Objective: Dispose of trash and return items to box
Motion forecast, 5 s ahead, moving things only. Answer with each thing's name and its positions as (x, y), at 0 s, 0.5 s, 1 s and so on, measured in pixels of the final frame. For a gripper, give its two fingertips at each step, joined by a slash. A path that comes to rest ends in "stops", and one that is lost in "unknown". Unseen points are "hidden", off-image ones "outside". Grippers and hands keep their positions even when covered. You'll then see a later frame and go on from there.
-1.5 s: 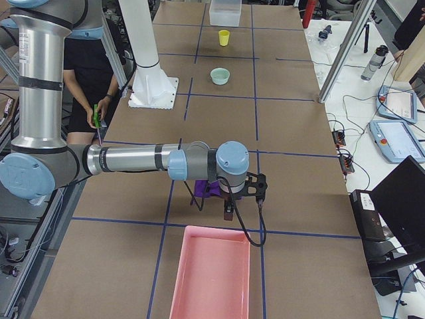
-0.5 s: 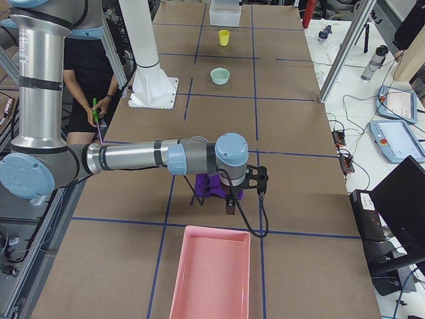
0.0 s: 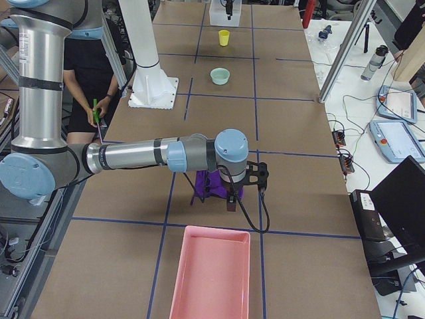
yellow cup: (224, 38) (224, 38) (224, 38) (224, 38) (223, 37) (222, 34) (226, 25) (232, 14) (237, 5) stops
robot's left gripper: (230, 19)/(228, 23) (228, 25)/(226, 29) (226, 28)/(224, 33) (226, 33)/(224, 37) (225, 37)/(224, 39) (223, 35)/(223, 35) (226, 25)/(226, 25) (235, 13)/(235, 13) (239, 4)/(238, 4) outside outside
robot's right gripper: (234, 184)/(233, 207) (234, 184)/(233, 207) (235, 183)/(233, 207) (235, 183)/(233, 206) (235, 182)/(234, 206) (239, 175)/(239, 198) (235, 170)/(236, 192) (232, 163)/(234, 182) (225, 171)/(230, 187) stops

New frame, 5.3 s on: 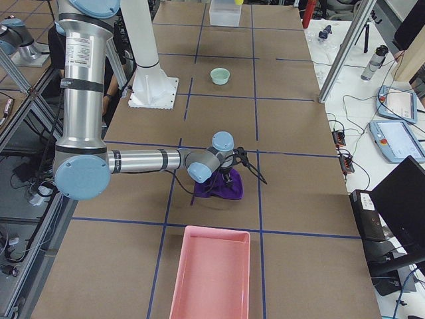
yellow cup: (239, 1) (239, 0) (237, 0) (232, 1) (227, 2) (224, 5) (222, 8) (221, 11) stops
purple cloth: (218, 183) (218, 181) (221, 178) (229, 173) (237, 168) (240, 173) (241, 182) (240, 191) (235, 213) (231, 235) (227, 253)
robot's left gripper: outside outside outside outside (226, 2)/(226, 2) (223, 7)/(223, 8) (222, 11)/(222, 12) (230, 7)/(226, 11) outside outside (244, 4)/(243, 8)
robot's right gripper: (221, 171)/(228, 186) (221, 172)/(225, 183) (224, 166)/(225, 168) (226, 150)/(227, 152) (237, 153)/(238, 155) (241, 166)/(241, 169) (240, 173)/(240, 176) (239, 177)/(240, 179) (236, 186)/(237, 189) (230, 220)/(232, 222) (227, 259)/(229, 262)

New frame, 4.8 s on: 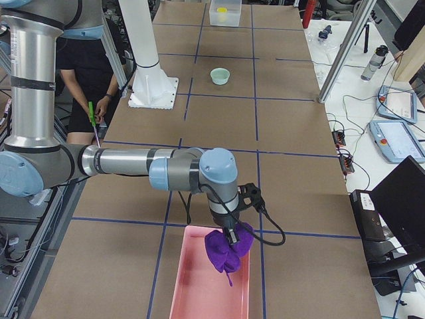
pale green bowl: (220, 76) (220, 76) (220, 76) (220, 76) (220, 76) (220, 76) (220, 76) (219, 75) (218, 74) (226, 64) (238, 44)
purple cloth: (228, 248) (226, 260) (223, 271) (220, 283) stops
robot's left gripper: outside/(244, 3) (241, 12)/(240, 16) (235, 24)/(235, 28) (228, 39)/(229, 43) (223, 50)/(225, 56) (219, 61)/(221, 68) (216, 67)/(218, 74) (216, 71)/(217, 76) (216, 74)/(216, 74) (227, 59)/(227, 59) (237, 45)/(237, 45)
robot's right gripper: (229, 244)/(230, 247) (222, 261)/(226, 272) (221, 240)/(225, 267) (230, 223)/(231, 249) (236, 206)/(237, 231) (238, 202)/(239, 226) stops

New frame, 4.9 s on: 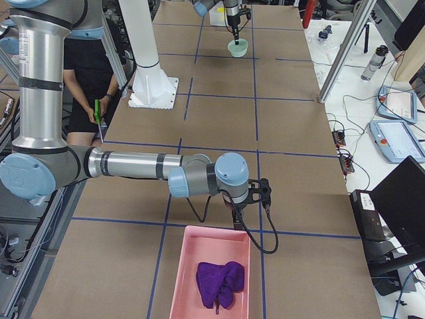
pale green bowl: (238, 47) (242, 30) (246, 13) (245, 0) (234, 0) (229, 2) (228, 7) stops
robot's left gripper: (236, 47)/(236, 48) (245, 29)/(245, 29) (253, 8)/(253, 8) outside outside (229, 0)/(229, 1) outside outside stops
robot's right gripper: (238, 201)/(239, 225) (239, 195)/(241, 219) (238, 192)/(240, 216) stops

